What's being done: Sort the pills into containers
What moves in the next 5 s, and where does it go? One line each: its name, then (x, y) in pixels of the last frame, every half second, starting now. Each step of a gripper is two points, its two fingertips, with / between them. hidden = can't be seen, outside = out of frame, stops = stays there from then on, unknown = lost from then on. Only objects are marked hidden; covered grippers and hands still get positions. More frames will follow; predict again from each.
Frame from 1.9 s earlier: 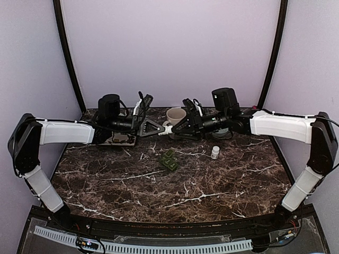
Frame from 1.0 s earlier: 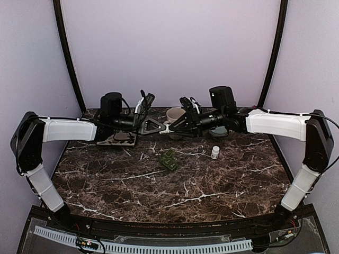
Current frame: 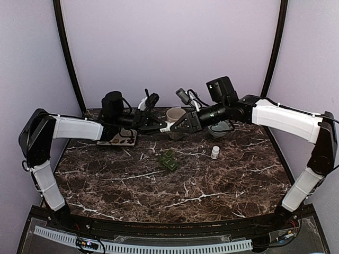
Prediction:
white pill bottle: (166, 128) (166, 127) (166, 127) (167, 128) (168, 128) (167, 126) (168, 125) (168, 124) (168, 123) (168, 122) (169, 120)
white bottle cap: (171, 127) (172, 126) (173, 126) (174, 127) (176, 127) (174, 125) (175, 124) (175, 124) (175, 123) (174, 122) (175, 119)
robot's left gripper: (167, 129)/(166, 126) (167, 128)/(165, 124) (168, 128)/(165, 125) (169, 130)/(166, 126) (170, 130)/(168, 127) (167, 126)/(166, 125) (168, 126)/(167, 125) (168, 125)/(168, 124) (168, 124)/(168, 123) (168, 122)/(168, 122) (169, 120)/(168, 119)
robot's right gripper: (171, 129)/(173, 128) (172, 128)/(175, 125) (172, 129)/(175, 124) (173, 132)/(179, 124) (179, 132)/(185, 124) (182, 116)/(186, 117) (177, 117)/(180, 122) (177, 119)/(180, 125) (175, 120)/(178, 126) (174, 119)/(176, 123) (174, 117)/(176, 120)

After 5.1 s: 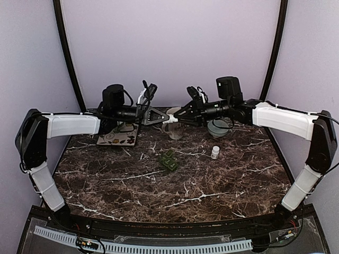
white pill bottle: (169, 119) (171, 118) (170, 120) (170, 121) (170, 121) (171, 122) (174, 120) (173, 120) (173, 119) (173, 118) (173, 113)
white bottle cap: (175, 119) (176, 117) (176, 119) (176, 120) (176, 120) (177, 121) (180, 120) (180, 120) (180, 118) (179, 117) (180, 112)
robot's left gripper: (169, 120)/(168, 119) (171, 119)/(169, 117) (171, 121)/(169, 118) (171, 121)/(169, 119) (171, 122)/(168, 120) (171, 123)/(169, 121) (174, 121)/(173, 120) (173, 121)/(172, 120) (173, 119)/(172, 118) (173, 118)/(172, 118) (173, 113)/(172, 111)
robot's right gripper: (174, 117)/(176, 120) (178, 115)/(179, 116) (177, 118)/(179, 116) (178, 119)/(181, 116) (178, 119)/(183, 114) (179, 116)/(184, 112) (181, 107)/(185, 111) (180, 111)/(184, 118) (179, 116)/(182, 122) (179, 116)/(180, 119) (181, 111)/(182, 111)

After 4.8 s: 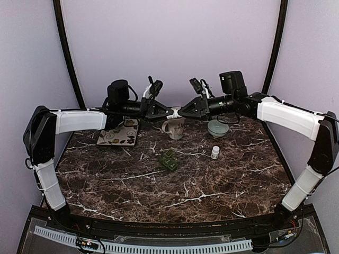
robot's right gripper: (180, 113)/(181, 114) (183, 112)/(185, 109) (182, 113)/(184, 109) (182, 114)/(185, 108) (183, 116)/(188, 108) (189, 121)/(194, 113) (190, 102)/(196, 103) (187, 107)/(191, 112) (184, 111)/(187, 117) (182, 113)/(186, 119) (181, 110)/(183, 115)

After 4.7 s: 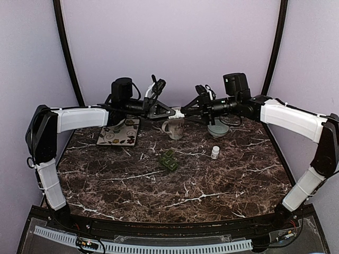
robot's right gripper: (182, 111)/(185, 117) (180, 111)/(182, 115) (181, 110)/(182, 112) stops

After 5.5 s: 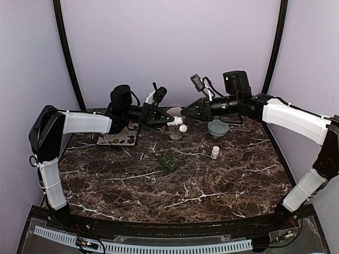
white pill bottle: (175, 121) (173, 134) (171, 143) (164, 155) (157, 156) stops
white bottle cap: (183, 128) (179, 170) stops
robot's left gripper: (174, 123)/(173, 121) (172, 135)/(171, 134) (169, 143)/(169, 142) (162, 155)/(162, 154) (156, 156)/(156, 155) stops
robot's right gripper: (181, 113)/(182, 112) (184, 130)/(186, 129) (189, 146)/(192, 144) (188, 154)/(192, 152) (186, 166)/(191, 162) stops

